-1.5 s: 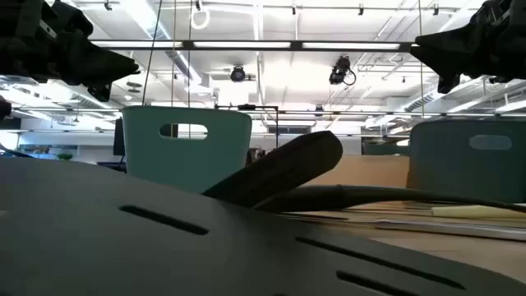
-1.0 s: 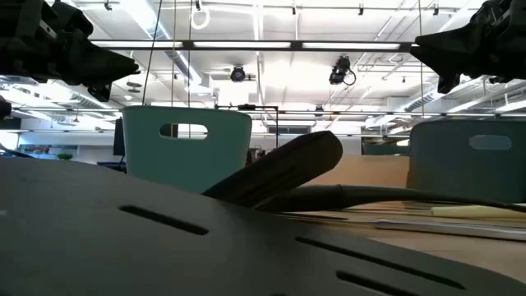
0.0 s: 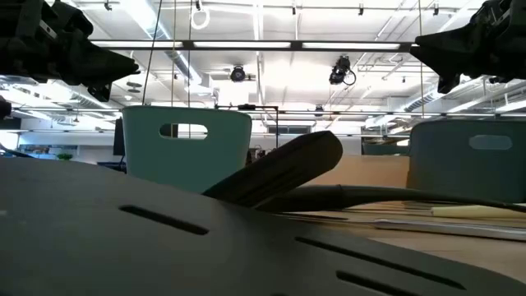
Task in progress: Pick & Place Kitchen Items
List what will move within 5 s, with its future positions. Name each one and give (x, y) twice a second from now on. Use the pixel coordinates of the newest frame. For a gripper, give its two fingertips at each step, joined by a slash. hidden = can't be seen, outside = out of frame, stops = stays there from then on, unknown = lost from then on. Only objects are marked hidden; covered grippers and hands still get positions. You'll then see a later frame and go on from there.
robot's left gripper: (136, 69)/(133, 65) (136, 68)/(133, 65) (136, 69)/(133, 65) (136, 68)/(133, 65) (136, 68)/(133, 65) (137, 24)/(137, 23) (168, 1)/(167, 1) outside (120, 54)/(87, 23) (70, 58)/outside (16, 170)/outside

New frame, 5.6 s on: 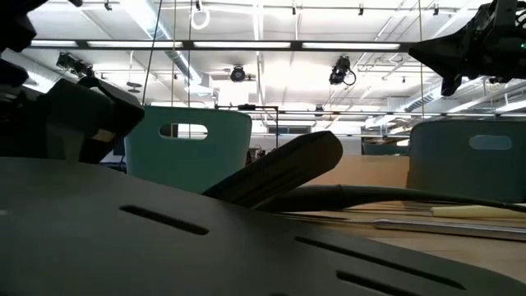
black slotted spatula: (177, 234) (181, 193) (103, 10) (141, 18) (180, 26) (188, 47) (190, 70) (189, 93) (180, 113) (174, 127) (173, 132)
steel-handled slotted spatula: (205, 191) (204, 186) (189, 194) stops
robot's left gripper: (47, 262)/outside outside outside outside (190, 26)/(190, 26) (192, 60)/(192, 61) (190, 80)/(189, 80) (180, 89)/(180, 90) (182, 100)/(182, 100) (178, 120)/(178, 120) (188, 127)/(187, 127)

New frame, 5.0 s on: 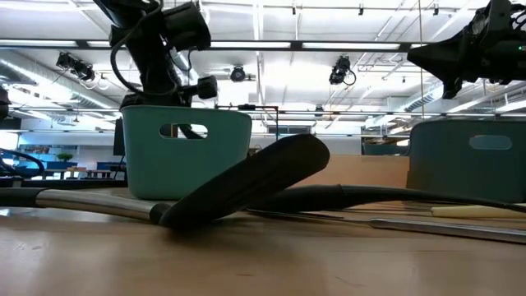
robot's left gripper: (188, 127)/(187, 127) (189, 135)/(189, 135) (189, 141)/(189, 141) (192, 145)/(189, 146) (199, 115)/(192, 117) (182, 4)/(180, 5) outside outside outside (155, 3)/(154, 2) (158, 4)/(158, 2)
robot's right gripper: (408, 53)/(407, 56) (408, 53)/(407, 57) (408, 53)/(407, 57) (408, 53)/(407, 57) (408, 53)/(407, 57) (408, 49)/(407, 53) (410, 43)/(408, 47) (411, 41)/(409, 45) (411, 41)/(409, 46) (414, 25)/(413, 27) (377, 36)/(376, 37)

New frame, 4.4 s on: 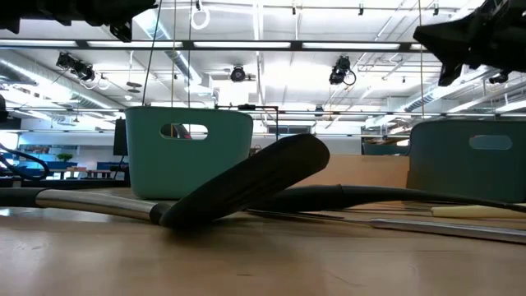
black ladle: (390, 197) (390, 197) (390, 197) (390, 197) (390, 197) (390, 197) (390, 195) (416, 129) (448, 51) (432, 70) (420, 106)
robot's right gripper: (416, 29)/(413, 33) (385, 27)/(385, 27) (367, 44)/(359, 56) (384, 132)/(373, 143) (382, 183)/(373, 186) (384, 219)/(378, 216) (391, 219)/(387, 217) (398, 142)/(395, 143) (369, 7)/(367, 15) (380, 18)/(383, 22) (384, 88)/(388, 89)

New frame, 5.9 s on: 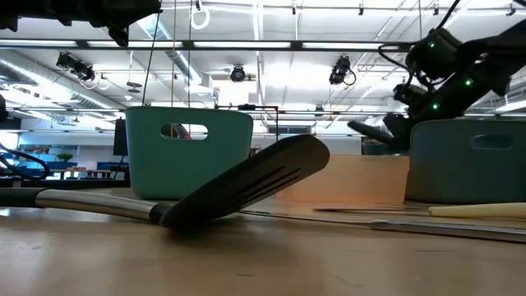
cream-handled knife: (442, 211) (442, 211) (442, 211) (442, 211) (442, 211) (442, 211) (442, 211) (442, 211) (442, 211) (434, 189) (415, 134)
robot's right gripper: (387, 151)/(392, 150) (385, 159)/(394, 158) (374, 137)/(392, 137) (364, 54)/(368, 65) (402, 59)/(398, 66) (436, 92)/(422, 105) (500, 159)/(470, 166) (501, 197)/(471, 194) outside/(502, 215) outside/(509, 232) (501, 202)/(488, 200)

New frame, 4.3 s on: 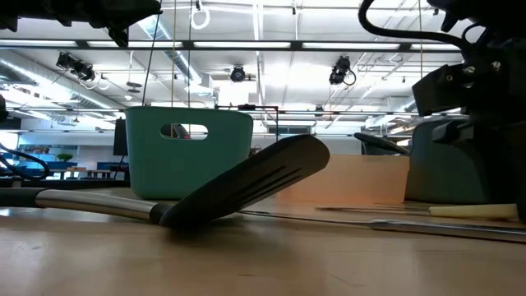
cream-handled knife: (442, 211) (423, 156) (404, 100) (399, 71) (404, 58) (381, 44) (340, 103) hidden hidden hidden hidden
robot's right gripper: outside/(506, 231) (524, 234)/(509, 231) (447, 137)/(438, 139) (417, 80)/(411, 86) (417, 79)/(412, 85) (388, 57)/(387, 62) (339, 106)/(342, 108) (337, 160)/(341, 162) (342, 184)/(347, 186) (338, 184)/(344, 186) (319, 161)/(328, 166)

